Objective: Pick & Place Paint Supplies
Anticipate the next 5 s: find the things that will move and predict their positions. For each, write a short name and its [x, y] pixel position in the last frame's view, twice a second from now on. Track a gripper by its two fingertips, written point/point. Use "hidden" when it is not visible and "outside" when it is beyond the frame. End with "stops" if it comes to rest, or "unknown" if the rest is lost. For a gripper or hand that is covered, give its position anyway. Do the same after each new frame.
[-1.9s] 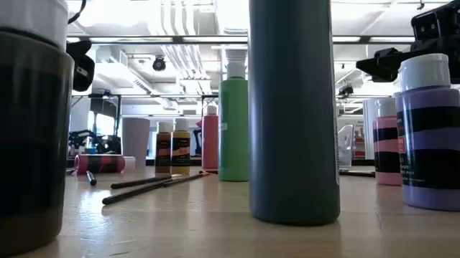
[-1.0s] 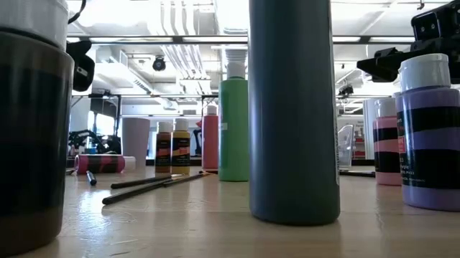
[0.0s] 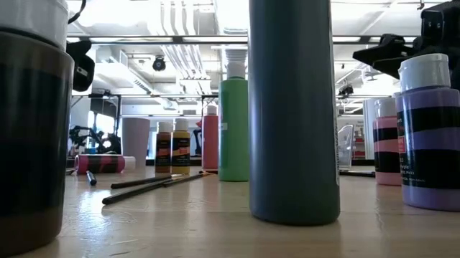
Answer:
robot's right gripper: [373, 65]/[353, 56] [376, 20]/[355, 28] outside outside [365, 58]/[369, 67] [384, 68]/[395, 74] [395, 87]/[409, 86] [393, 97]/[407, 95] [394, 99]/[405, 98] stops

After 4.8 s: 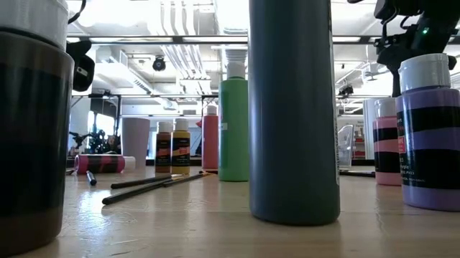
robot's right gripper: [395, 101]/[403, 100] [394, 101]/[400, 100] [391, 100]/[396, 99] [370, 78]/[374, 79] [337, 49]/[340, 51] [316, 75]/[320, 76] [311, 102]/[315, 102] [317, 115]/[321, 115] [317, 116]/[322, 116] [319, 115]/[324, 115] [317, 115]/[326, 115]

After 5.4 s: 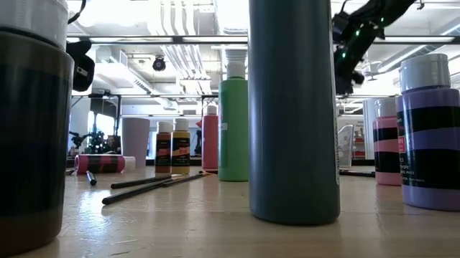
robot's right gripper: [315, 96]/[326, 97] [306, 46]/[315, 50] outside outside outside outside/[377, 2] outside/[382, 25] outside/[379, 28] [389, 10]/[380, 44] [427, 40]/[413, 75] [427, 43]/[409, 84]

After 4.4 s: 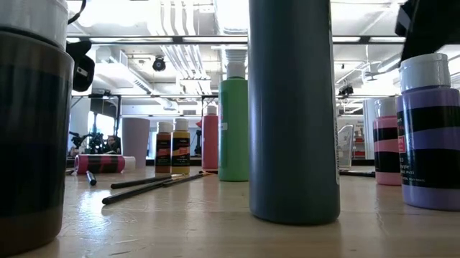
purple paint bottle: [431, 135] [430, 135] [429, 135] [422, 136] [415, 136] [405, 118] [399, 105] hidden hidden hidden hidden
robot's right gripper: [420, 36]/[407, 70] [425, 28]/[406, 74] [435, 71]/[415, 105] [415, 77]/[399, 110] [396, 86]/[386, 111] [396, 82]/[390, 95] [339, 56]/[337, 65] [283, 42]/[284, 46] [287, 52]/[291, 53] [291, 87]/[296, 87] [294, 110]/[300, 110]

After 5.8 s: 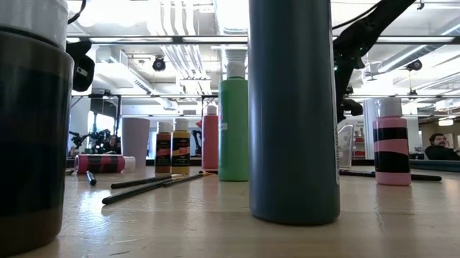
robot's right gripper: [314, 135]/[321, 134] [319, 137]/[325, 136] [325, 138]/[332, 138] [324, 140]/[335, 138] [320, 123]/[329, 122] [307, 97]/[313, 98] [285, 115]/[285, 115] [277, 132]/[277, 132] [278, 133]/[278, 133] [274, 113]/[274, 113] [291, 21]/[291, 21]

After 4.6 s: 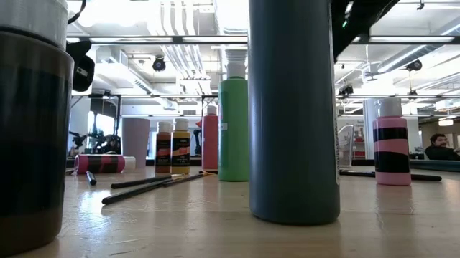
large dark green paint bottle: [293, 100] [293, 100] [293, 100] [293, 100] [293, 100] [293, 100] [291, 100] [287, 100] [286, 97] [289, 91] [312, 67]
robot's right gripper: [275, 99]/[275, 99] [298, 3]/[298, 3] outside outside outside outside outside outside/[271, 15] outside/[269, 10] outside/[271, 5] outside/[298, 3]

